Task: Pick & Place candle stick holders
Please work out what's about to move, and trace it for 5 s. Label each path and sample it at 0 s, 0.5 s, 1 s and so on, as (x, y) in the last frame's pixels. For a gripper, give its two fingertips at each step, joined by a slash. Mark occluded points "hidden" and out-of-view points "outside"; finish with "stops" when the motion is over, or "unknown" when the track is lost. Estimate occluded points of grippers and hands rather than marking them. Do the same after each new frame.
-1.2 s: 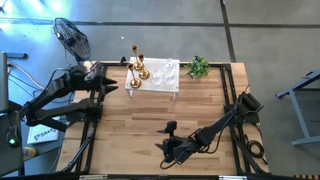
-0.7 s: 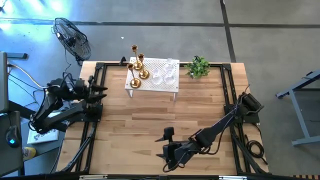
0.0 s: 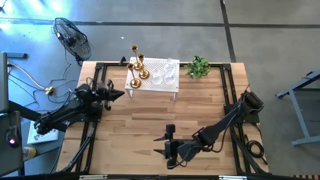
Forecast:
robot's left gripper: (124, 92)/(124, 92) (125, 96)/(125, 96) (126, 101)/(126, 101) (126, 105)/(126, 105) stops
robot's right gripper: (153, 149)/(153, 140) (163, 139)/(163, 138) (184, 129)/(184, 129) (200, 118)/(200, 118) (199, 125)/(199, 125) (199, 128)/(199, 128) (200, 128)/(200, 128) (201, 124)/(201, 124) (205, 121)/(205, 121) (204, 114)/(204, 114) (203, 116)/(203, 116)

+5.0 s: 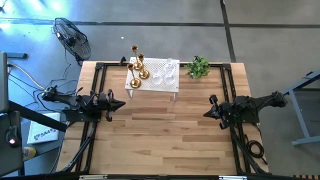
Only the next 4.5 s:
robot's left gripper: (126, 104)/(126, 104) (127, 105)/(127, 105) (127, 107)/(127, 107) (125, 119)/(125, 119) stops

